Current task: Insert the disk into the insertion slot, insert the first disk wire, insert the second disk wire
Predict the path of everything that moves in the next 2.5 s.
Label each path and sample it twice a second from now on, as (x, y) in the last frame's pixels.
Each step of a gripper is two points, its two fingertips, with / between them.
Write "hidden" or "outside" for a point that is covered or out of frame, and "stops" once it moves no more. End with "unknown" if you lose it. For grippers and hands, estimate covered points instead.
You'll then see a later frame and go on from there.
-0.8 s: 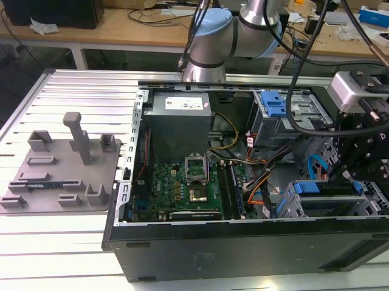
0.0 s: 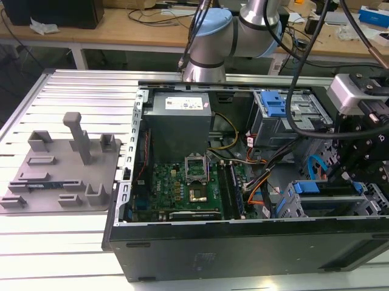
gripper: (336, 177)/(338, 180) (335, 178)/(337, 181) (333, 180)/(335, 183) (333, 172)/(340, 186) (342, 158)/(350, 171) (355, 151)/(356, 151)

